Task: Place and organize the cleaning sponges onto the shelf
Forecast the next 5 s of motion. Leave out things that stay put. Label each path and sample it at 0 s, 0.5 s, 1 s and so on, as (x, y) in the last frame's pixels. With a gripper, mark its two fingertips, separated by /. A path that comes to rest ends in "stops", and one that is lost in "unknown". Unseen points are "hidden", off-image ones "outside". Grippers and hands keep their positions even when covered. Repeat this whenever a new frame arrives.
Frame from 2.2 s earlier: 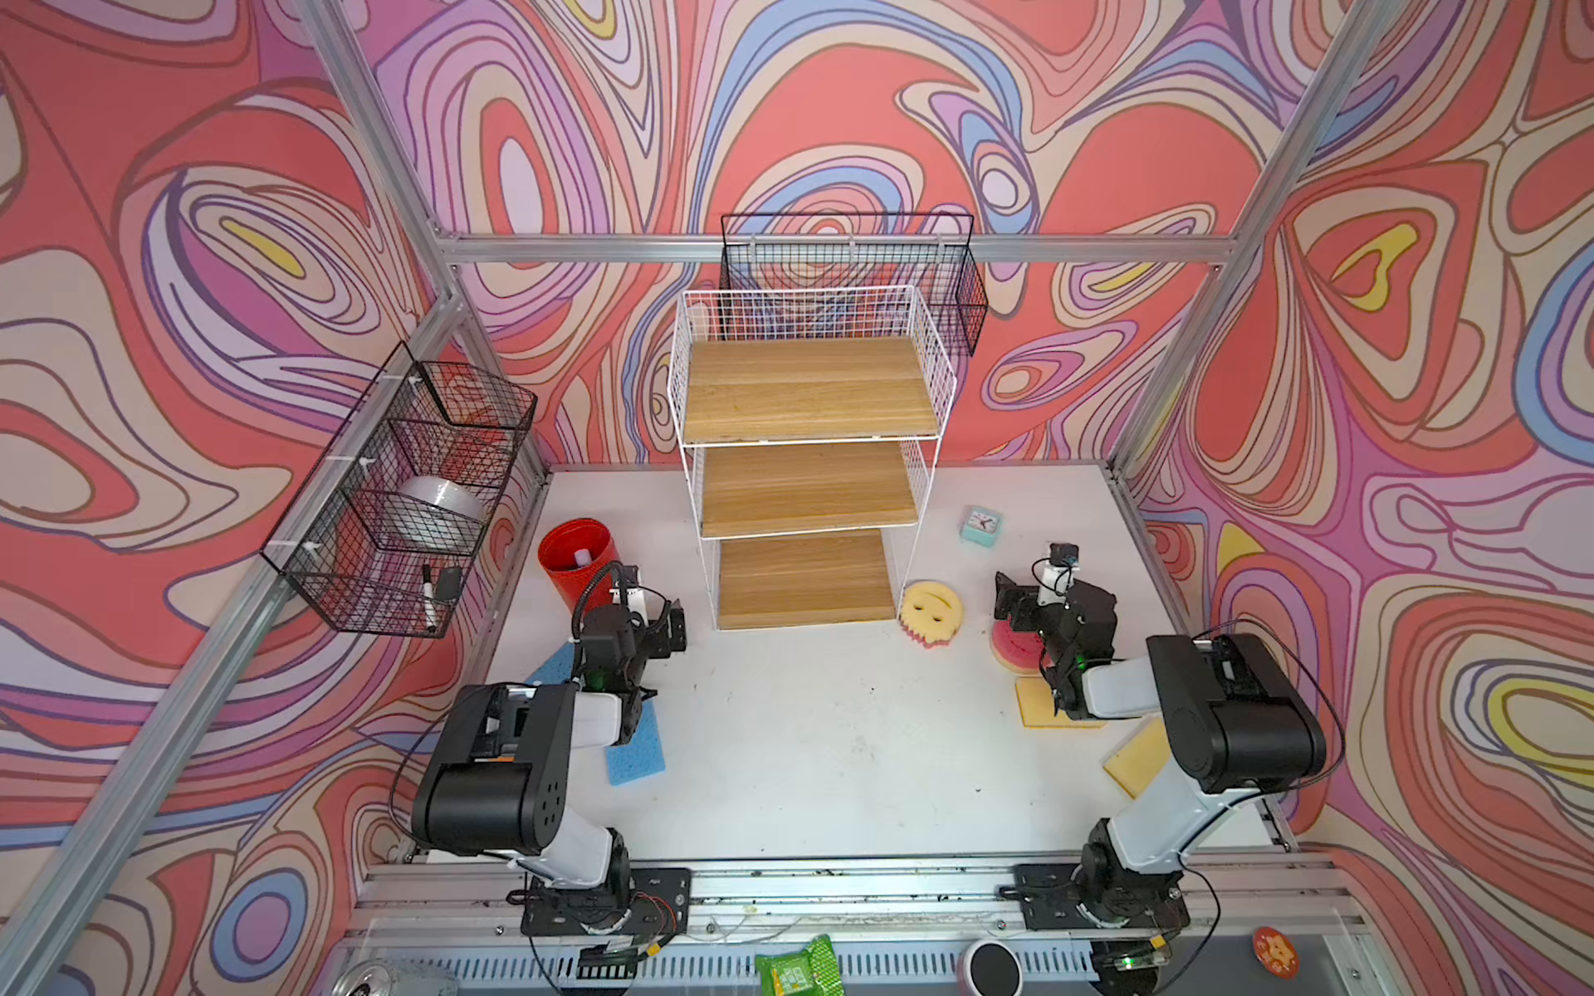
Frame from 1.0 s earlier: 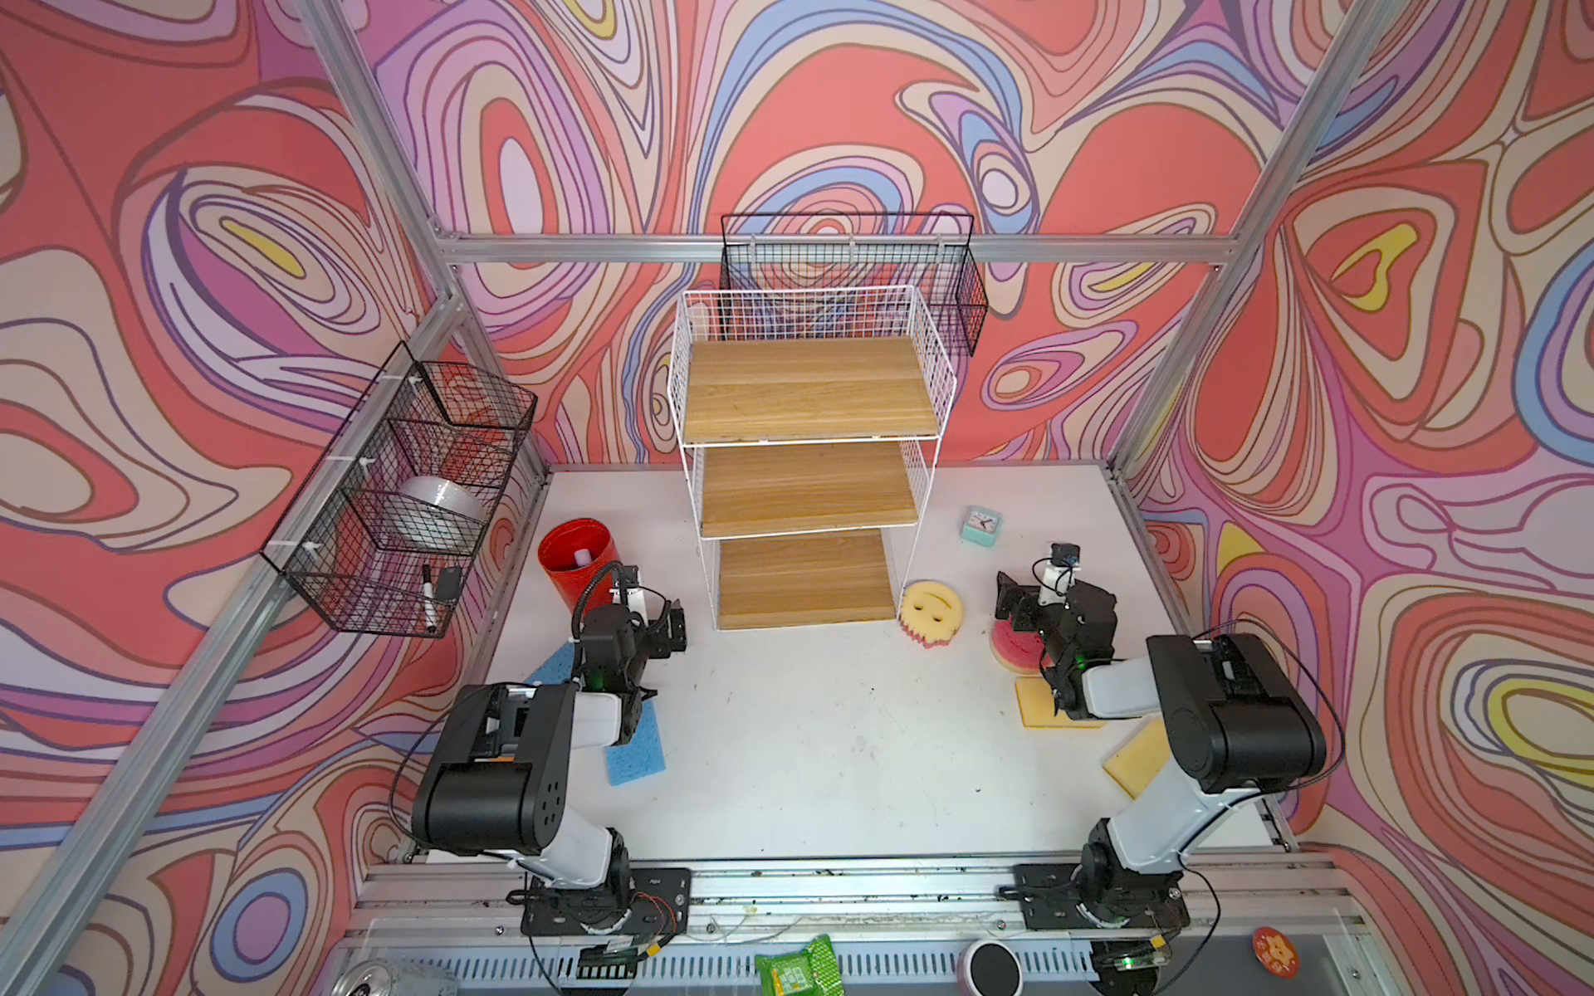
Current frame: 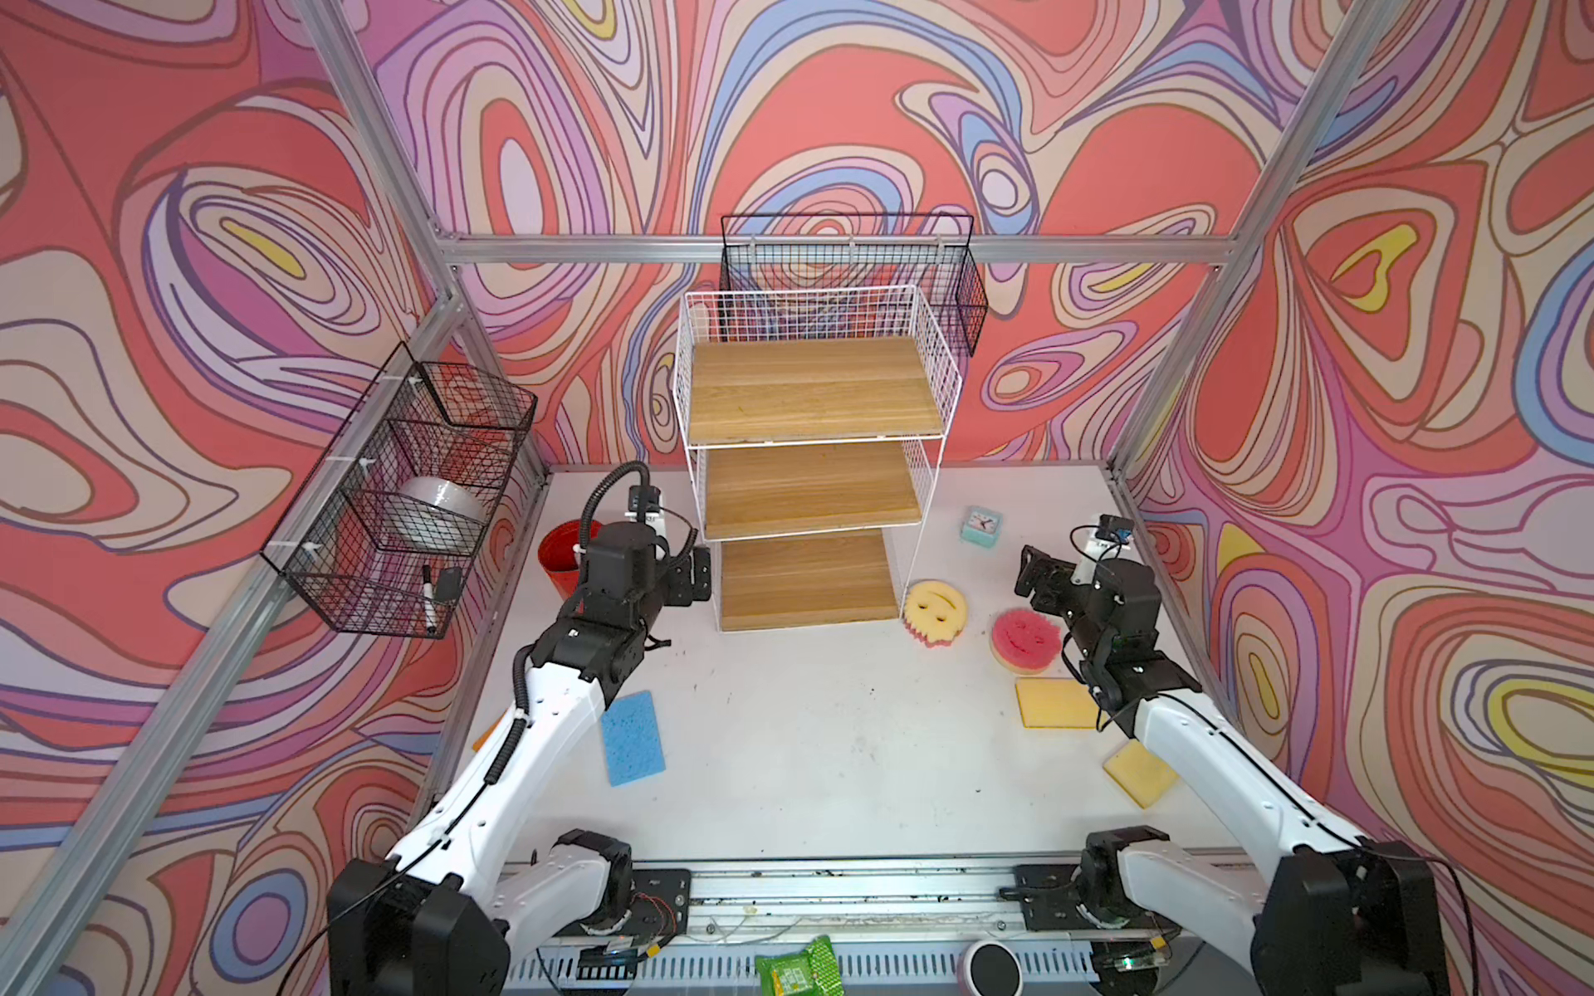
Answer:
pink round smiley sponge: (1024, 640) (1024, 640) (1024, 640) (1022, 639) (1017, 638) (1016, 637) (1016, 637) (1016, 637) (1016, 637) (1027, 609) (1044, 565)
robot's left gripper: (637, 544)/(704, 548) (681, 634)/(741, 638) (714, 657)/(778, 663) (746, 661)/(809, 671) (750, 657)/(813, 667) (750, 654)/(813, 664) (750, 654)/(812, 664) (749, 653)/(811, 662) (745, 650)/(807, 659) (740, 636)/(804, 646) (725, 629)/(792, 642)
robot's right gripper: (1026, 549)/(1083, 563) (1010, 593)/(1051, 604) (1030, 598)/(1062, 612) (1058, 636)/(1068, 643) (1046, 636)/(1068, 651) (1047, 628)/(1072, 644) (1033, 639)/(1059, 653) (1030, 640)/(1052, 652) (1035, 641)/(1046, 647) (1051, 611)/(1062, 617) (1067, 570)/(1079, 576)

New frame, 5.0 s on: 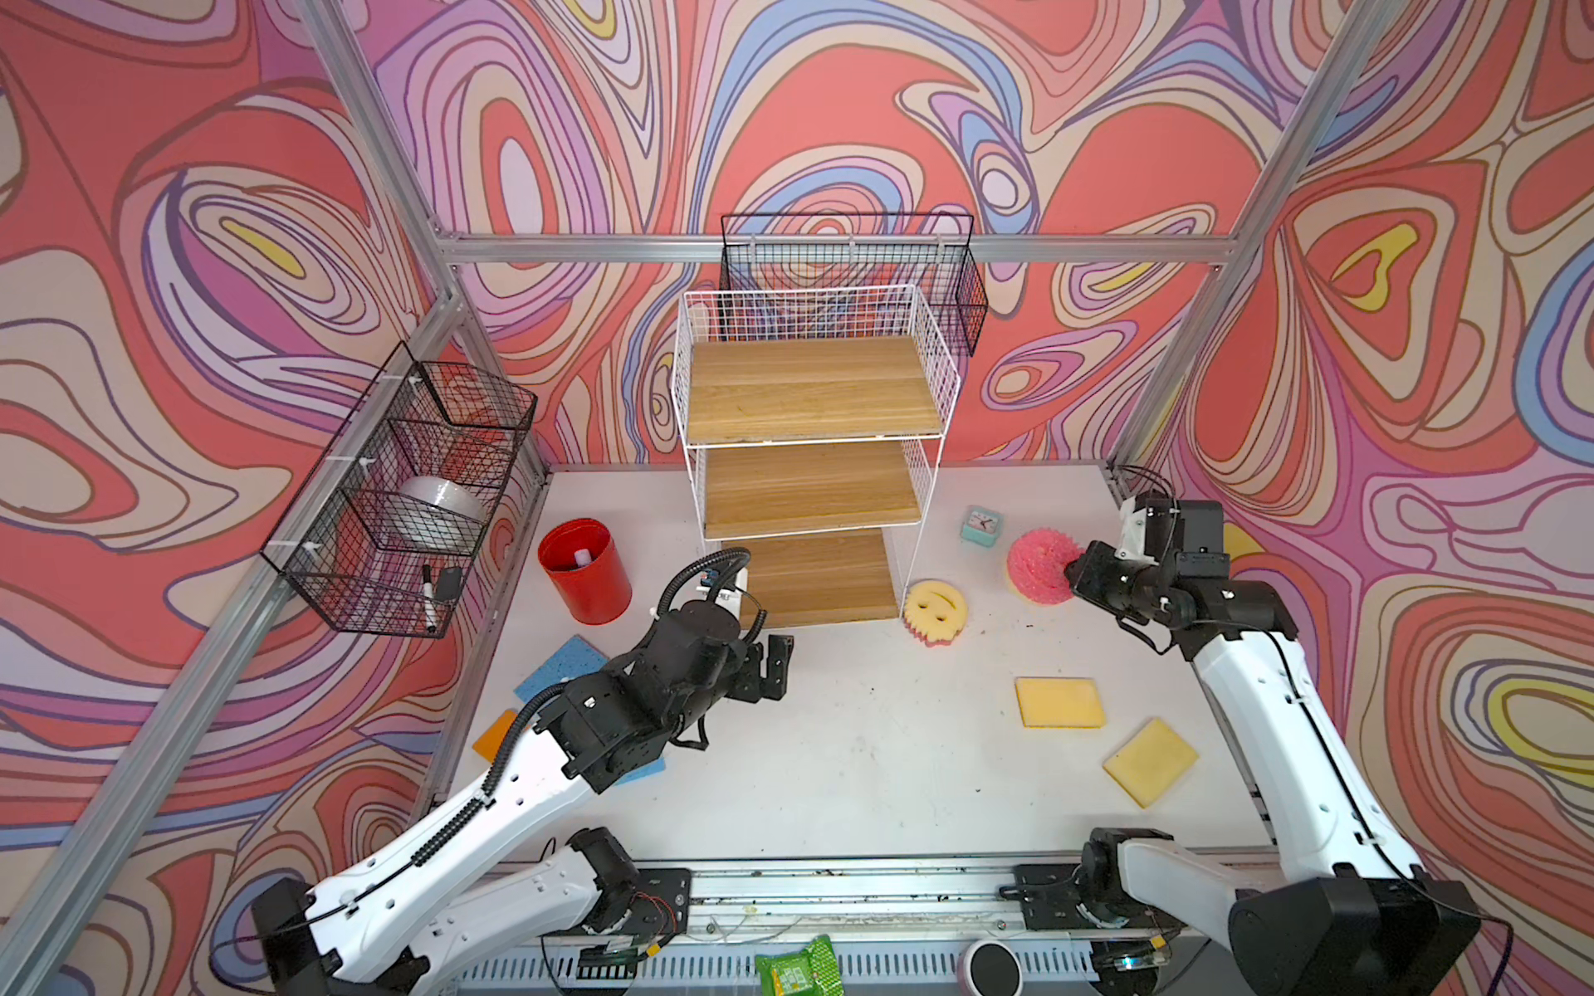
pink round smiley sponge: (1044, 565) (974, 568) (907, 572) (856, 532) (807, 493) (782, 523) (762, 530) (750, 526) (742, 523) (800, 579) (849, 627)
robot's left gripper: (725, 629)/(792, 642) (789, 630)/(836, 650) (789, 625)/(833, 640) (735, 633)/(787, 643) (710, 654)/(765, 661) (689, 693)/(739, 692) (703, 670)/(753, 670) (703, 627)/(743, 623) (721, 603)/(758, 600) (733, 576)/(770, 573) (728, 601)/(773, 598)
robot's right gripper: (1067, 570)/(1079, 575) (993, 564)/(1003, 565) (936, 567)/(945, 567) (880, 521)/(889, 518) (837, 478)/(847, 474) (811, 564)/(819, 561) (787, 519)/(796, 517) (769, 513)/(779, 512) (765, 513)/(778, 511) (768, 512)/(782, 510) (774, 556)/(805, 548)

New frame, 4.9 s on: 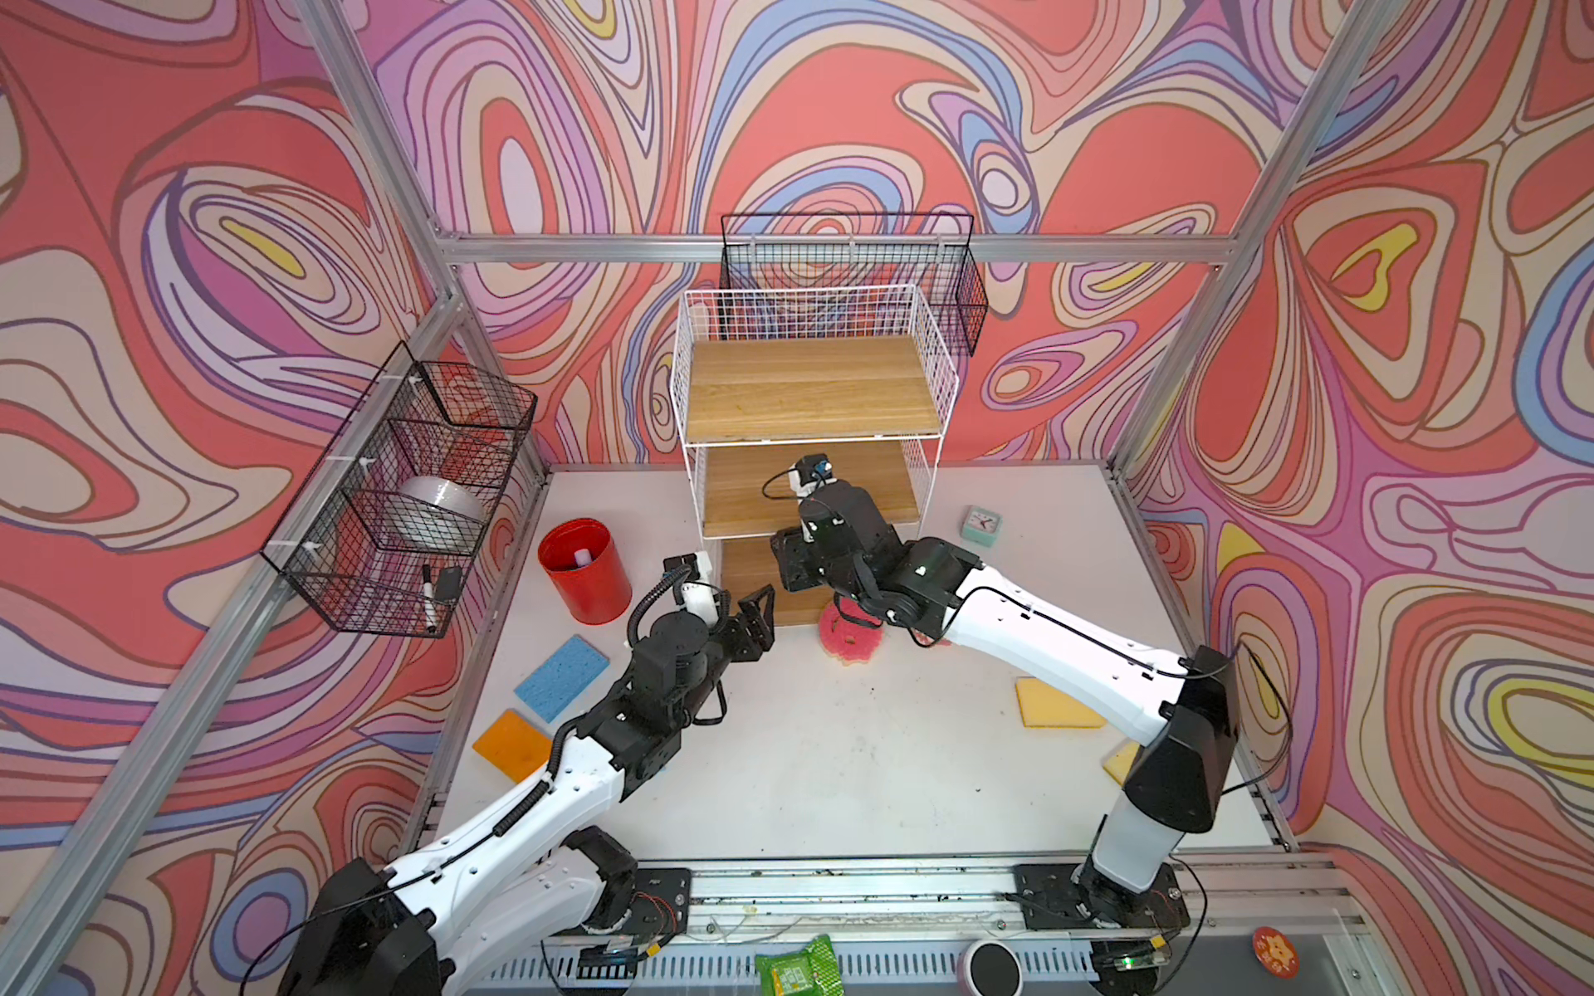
pink round smiley sponge: (849, 627) (849, 627) (849, 627) (849, 627) (849, 627) (846, 627) (838, 627) (819, 620) (790, 560) (759, 537) (743, 525)
robot's left gripper: (731, 592)/(772, 588) (733, 647)/(791, 650) (716, 664)/(772, 665) (711, 674)/(767, 674) (712, 676)/(768, 676) (711, 674)/(767, 674) (706, 676)/(762, 676) (701, 660)/(756, 664) (716, 651)/(758, 656) (726, 615)/(765, 617) (719, 594)/(756, 593)
robot's right gripper: (772, 540)/(799, 534) (835, 617)/(866, 610) (862, 639)/(899, 644) (845, 634)/(883, 642) (848, 636)/(884, 644) (855, 637)/(875, 641) (856, 636)/(876, 639) (834, 639)/(856, 636) (811, 579)/(834, 575) (769, 549)/(794, 545) (755, 538)/(780, 534)

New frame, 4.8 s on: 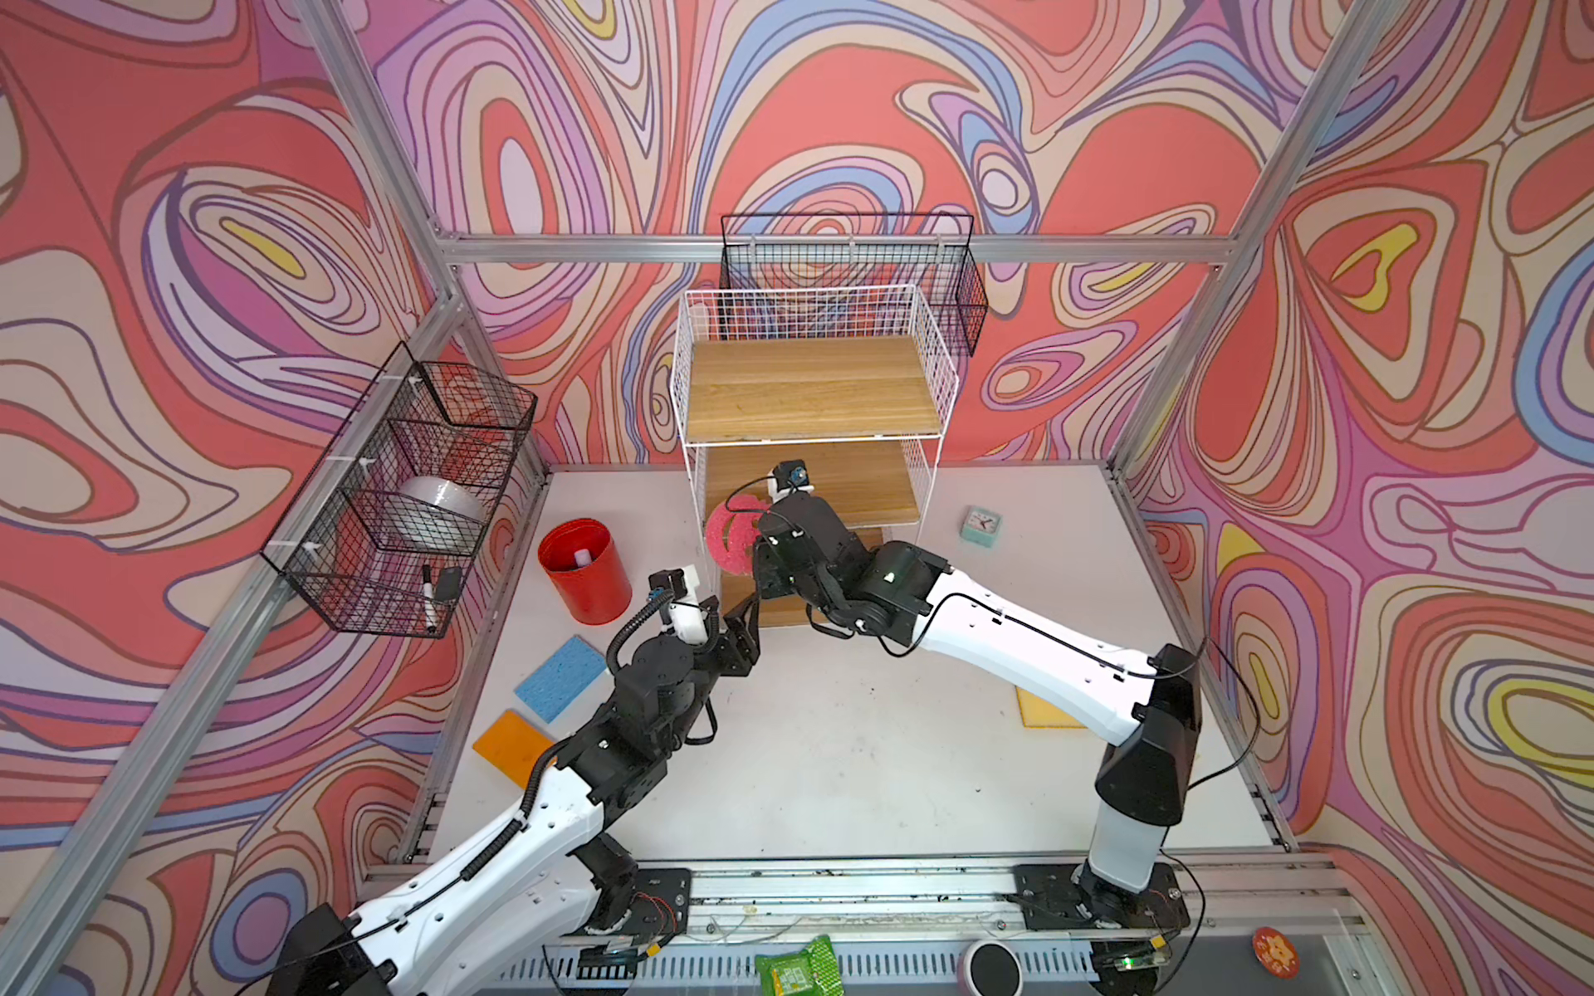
pink round smiley sponge: (742, 533) (744, 514) (743, 512) (740, 513) (742, 508) (742, 503) (752, 501) stops
robot's left gripper: (719, 598)/(757, 597) (723, 582)/(760, 581) (730, 568)/(766, 566) (730, 555)/(764, 552) (733, 549)/(768, 547) (736, 545)/(771, 543) (736, 537)/(771, 536) (733, 522)/(769, 520) (732, 522)/(771, 520) (723, 531)/(783, 532) (736, 528)/(806, 534)
robot's right gripper: (756, 545)/(781, 541) (759, 525)/(785, 522) (758, 524)/(785, 521) (753, 522)/(784, 519) (753, 518)/(786, 515) (748, 514)/(784, 511) (759, 518)/(796, 516) (771, 529)/(807, 527) (785, 550)/(820, 546) (815, 562)/(854, 559) (850, 578)/(890, 575)

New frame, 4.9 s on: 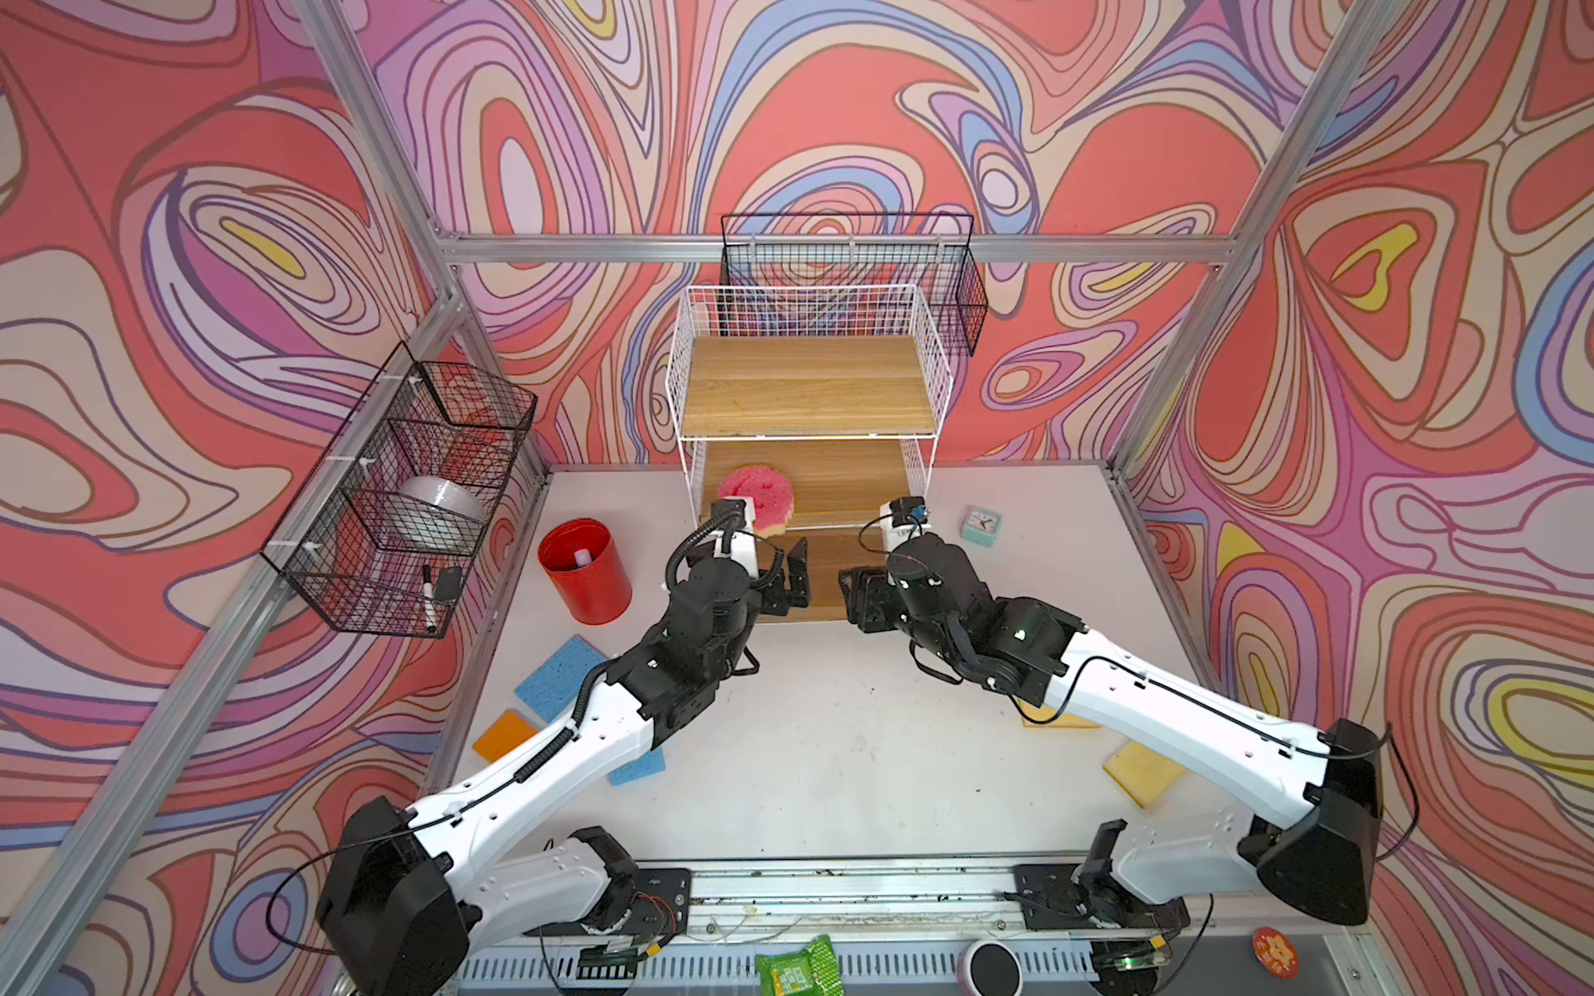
robot's left gripper: (737, 535)/(806, 542) (725, 526)/(796, 529) (716, 524)/(786, 525) (703, 522)/(773, 520) (713, 531)/(784, 534) (693, 609)/(760, 612) (702, 684)/(765, 684) (721, 678)/(778, 678) stops
robot's right gripper: (840, 575)/(879, 572) (874, 580)/(914, 579) (871, 587)/(910, 585) (869, 592)/(908, 589) (856, 603)/(897, 596) (889, 644)/(923, 641) (963, 650)/(996, 662) (958, 619)/(988, 630) (955, 592)/(974, 598) (955, 602)/(972, 607) (953, 600)/(959, 602)

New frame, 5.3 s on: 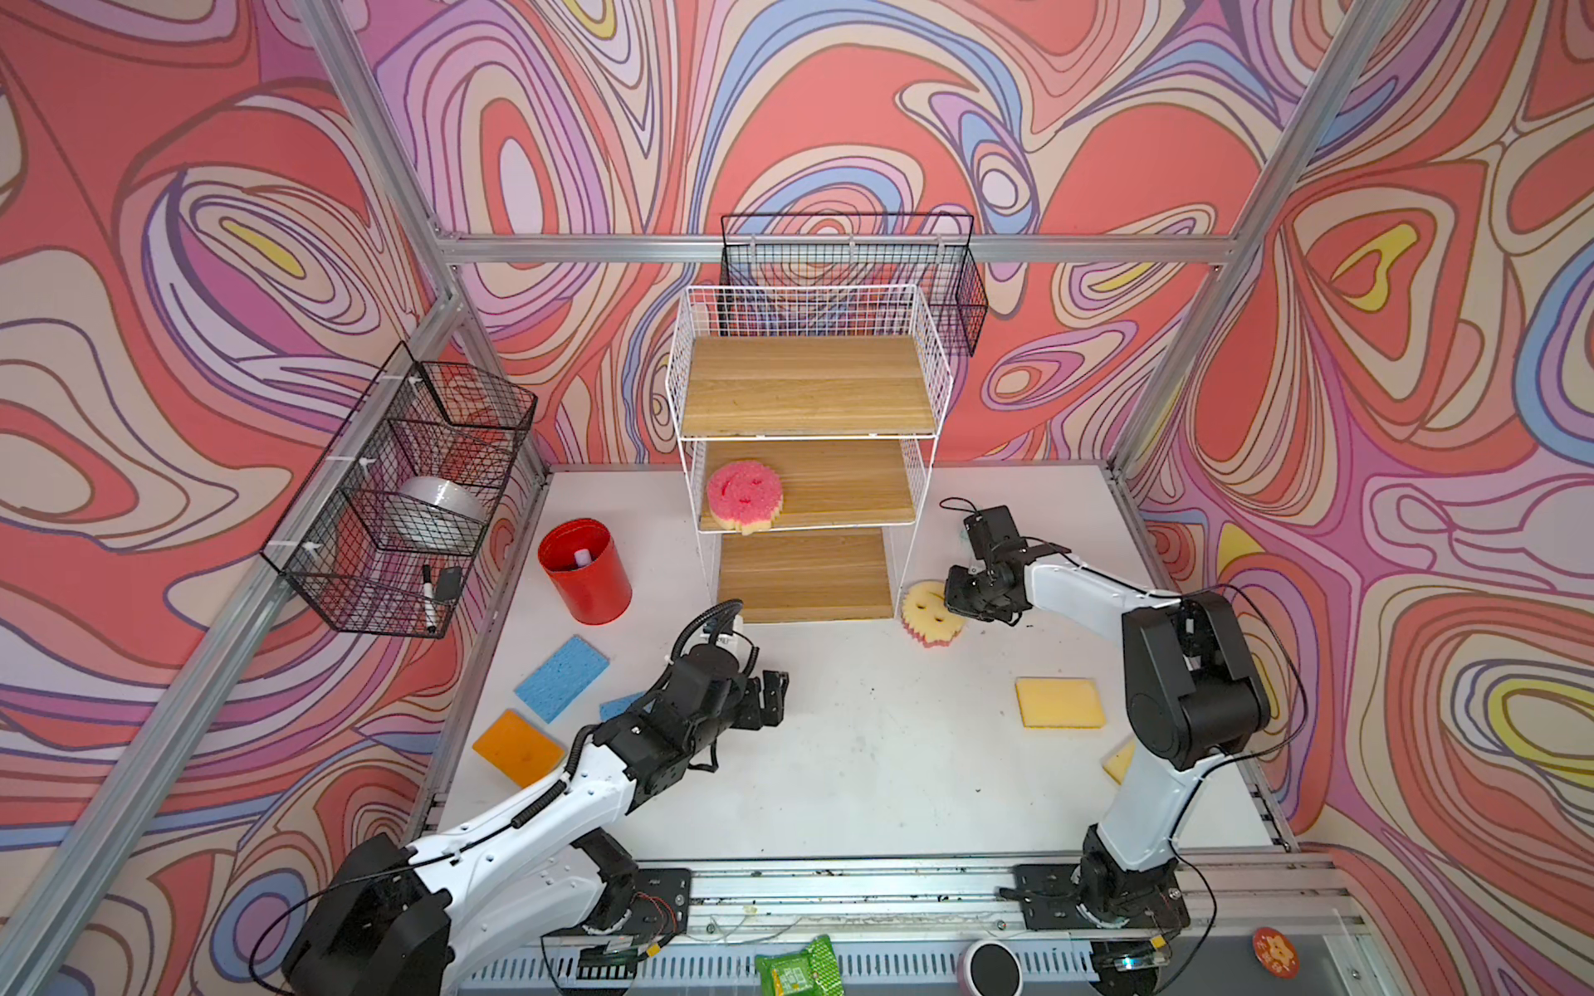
yellow and pink smiley sponge: (932, 613) (940, 626) (934, 642) (921, 637) (909, 632) (909, 625) (886, 639) (846, 660) (841, 684) (845, 700) (854, 710)
robot's left gripper: (733, 673)/(787, 677) (771, 674)/(820, 679) (821, 673)/(862, 676) (863, 653)/(895, 650) (882, 643)/(906, 637) (888, 636)/(900, 633) (868, 641)/(888, 648) (823, 664)/(842, 682) (835, 667)/(862, 705) (856, 669)/(898, 722) (794, 667)/(849, 699)
robot's right gripper: (954, 604)/(960, 605) (971, 617)/(977, 619) (958, 629)/(964, 631) (939, 622)/(944, 623) (932, 618)/(937, 620) (923, 611)/(943, 617) (937, 606)/(965, 613) (948, 606)/(977, 615) (967, 602)/(997, 613) (973, 610)/(1010, 624) (945, 637)/(971, 641)

